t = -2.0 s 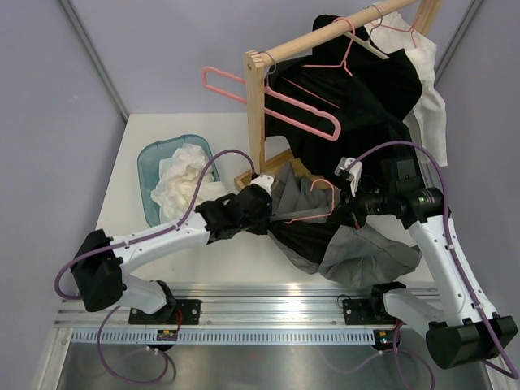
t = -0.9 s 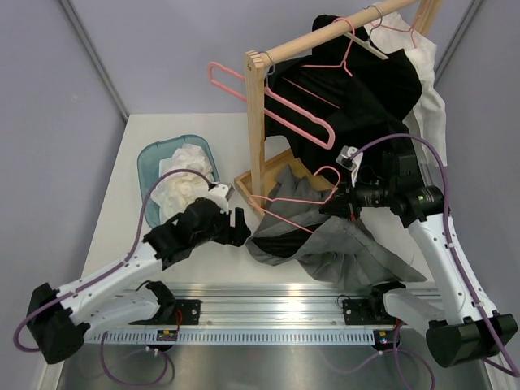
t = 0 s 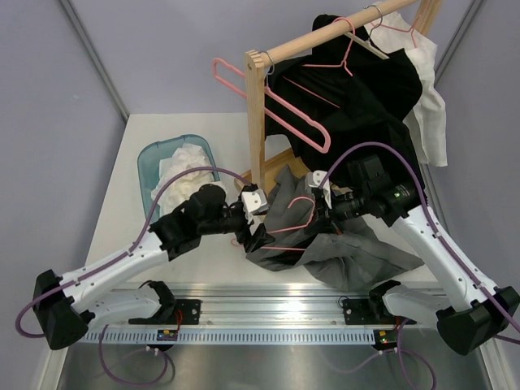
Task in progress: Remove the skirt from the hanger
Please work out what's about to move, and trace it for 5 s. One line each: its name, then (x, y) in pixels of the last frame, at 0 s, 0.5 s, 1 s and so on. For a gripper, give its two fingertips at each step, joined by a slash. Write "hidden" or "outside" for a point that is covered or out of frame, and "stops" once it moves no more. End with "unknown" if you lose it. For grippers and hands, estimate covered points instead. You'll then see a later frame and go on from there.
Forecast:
thin pink wire hanger: (293, 233) (291, 236) (265, 229) (247, 237) (243, 231) (263, 228) (267, 215) (269, 215) (299, 202) (322, 195) (326, 160)
robot's left gripper: (266, 214)/(275, 239) (281, 239)/(281, 240) (251, 232)/(252, 232) (226, 238)/(226, 239) (216, 234)/(216, 234) (245, 230)/(245, 230) (246, 217)/(246, 217) (245, 208)/(249, 221) (213, 183)/(234, 212) (202, 183)/(226, 210) (205, 184)/(228, 211)
robot's right gripper: (304, 230)/(304, 230) (302, 230)/(302, 230) (308, 242)/(307, 232) (327, 248)/(328, 235) (324, 240)/(322, 216) (322, 237)/(316, 209) (323, 238)/(320, 223) (323, 228)/(323, 228) (353, 226)/(353, 226) (379, 223)/(379, 223) (377, 195)/(377, 195)

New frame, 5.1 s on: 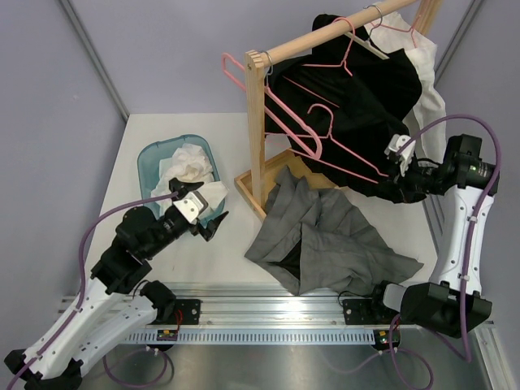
grey pleated skirt: (323, 239) (323, 239) (323, 239) (323, 239) (323, 239) (323, 239) (324, 239) (309, 237) (236, 206) (182, 151) (167, 124)
thin pink wire hanger: (325, 146) (319, 112) (301, 87) (280, 100) (277, 106) (274, 111) (280, 107) stops
robot's left gripper: (205, 184)/(228, 211) (206, 187)/(230, 211) (213, 197)/(236, 215) (229, 205)/(250, 219) (265, 208)/(285, 225) (282, 209)/(304, 224) (291, 214)/(292, 215) (276, 199)/(277, 199) (183, 119)/(184, 119) (146, 56)/(146, 56) (103, 9)/(104, 9)
robot's right gripper: (376, 185)/(376, 185) (359, 165)/(359, 165) (338, 141)/(338, 141) (324, 153)/(325, 151) (345, 165)/(363, 147) (346, 197)/(362, 182) (343, 199)/(359, 184) (344, 200)/(360, 184) (342, 199)/(358, 184) (342, 202)/(357, 187) (341, 204)/(357, 189)

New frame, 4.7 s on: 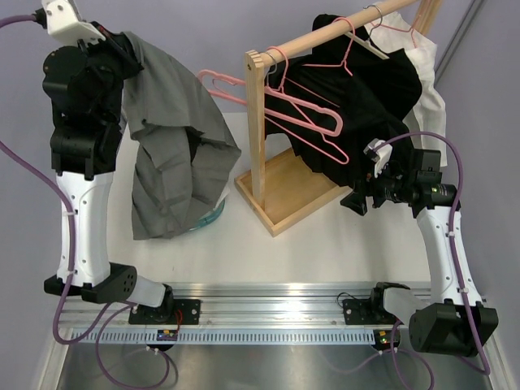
grey pleated skirt: (174, 138) (162, 115) (167, 135) (178, 168) (185, 185) (187, 186) (188, 186) (187, 185) stops
robot's left gripper: (124, 34)/(124, 34) outside (112, 32)/(112, 32) (136, 107)/(136, 107) (165, 175)/(165, 175) (183, 198)/(183, 198) (179, 199)/(193, 193) (162, 175)/(188, 165) (158, 166)/(185, 159) (163, 183)/(187, 176) (164, 188)/(188, 180)
robot's right gripper: (342, 201)/(357, 186) (342, 203)/(357, 188) (342, 204)/(357, 189) (342, 204)/(357, 190) (340, 204)/(355, 190) (340, 205)/(355, 190) (341, 201)/(356, 185) (350, 167)/(367, 148) (356, 81)/(374, 63) (344, 65)/(360, 53) (330, 71)/(339, 64)

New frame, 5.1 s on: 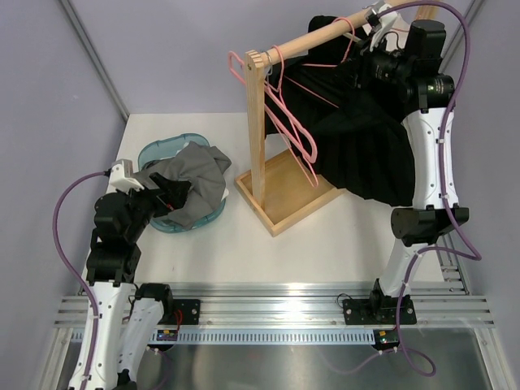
black pleated skirt: (348, 132) (348, 132) (346, 145) (352, 168) (352, 203) (345, 227) (341, 236) (341, 235) (338, 232) stops
thin pink wire hanger: (336, 78) (336, 76) (337, 91) (348, 127) (347, 180) (341, 218) (336, 225) (333, 223) (330, 223) (324, 226) (320, 228)
robot's left gripper: (165, 189)/(188, 181) (175, 189)/(196, 184) (185, 190)/(205, 188) (193, 195)/(212, 193) (234, 213)/(253, 215) (264, 222)/(284, 235) (277, 223)/(299, 236) (270, 227)/(294, 240) (268, 229)/(270, 229) (249, 216)/(249, 216) (249, 225)/(250, 225)
robot's right gripper: (331, 71)/(336, 67) (332, 69)/(332, 69) (332, 64)/(332, 64) (345, 119)/(345, 119) (347, 197)/(347, 197) (341, 211)/(341, 211) (331, 222)/(331, 222) (331, 218)/(331, 218) (331, 217)/(331, 217) (331, 226)/(331, 226) (328, 232)/(328, 232)

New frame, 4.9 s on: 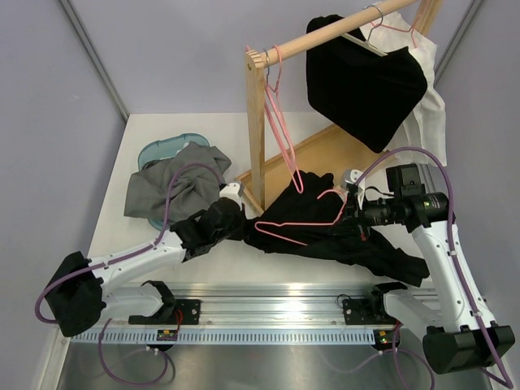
black pleated skirt: (335, 230) (335, 232) (333, 232) (333, 234) (333, 235) (333, 235) (332, 236) stops
thin pink wire hanger: (320, 228) (319, 222) (319, 218) (320, 234) (320, 240) (319, 241) (303, 241) (276, 238) (258, 233) (259, 229) (266, 223)
robot's left gripper: (249, 226)/(249, 226) (240, 224)/(253, 226) (234, 220)/(253, 232) (253, 214)/(268, 238) (289, 227)/(296, 252) (298, 234)/(300, 243) (295, 244)/(295, 244) (259, 236)/(259, 236) (229, 235)/(229, 235) (234, 233)/(234, 233) (243, 228)/(243, 228)
robot's right gripper: (328, 230)/(328, 230) (326, 222)/(326, 222) (324, 217)/(324, 217) (325, 236)/(325, 236) (323, 241)/(323, 241) (322, 241)/(322, 241) (322, 243)/(321, 235) (327, 251)/(327, 241) (336, 235)/(337, 221) (328, 222)/(326, 193) (318, 240)/(311, 216)

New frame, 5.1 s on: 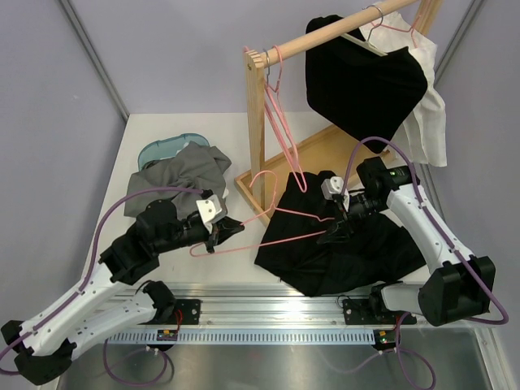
thin pink wire hanger: (268, 222) (283, 221) (303, 207) (322, 179) (341, 128) (336, 101) (335, 72) (334, 82) stops
robot's left gripper: (244, 226)/(244, 226) (248, 231)/(248, 232) (226, 210)/(244, 236) (213, 208)/(235, 233) (215, 208)/(237, 231) (219, 208)/(240, 230) (224, 214)/(244, 234) (228, 213)/(248, 234) (267, 227)/(283, 247) (267, 222)/(290, 237) (262, 238)/(282, 250)
robot's right gripper: (317, 241)/(312, 224) (317, 233)/(317, 233) (336, 225)/(336, 225) (364, 208)/(364, 208) (383, 159)/(383, 159) (374, 136)/(374, 136) (358, 116)/(358, 116) (356, 130)/(360, 127) (365, 146)/(388, 130) (362, 179)/(384, 165) (360, 184)/(381, 171)

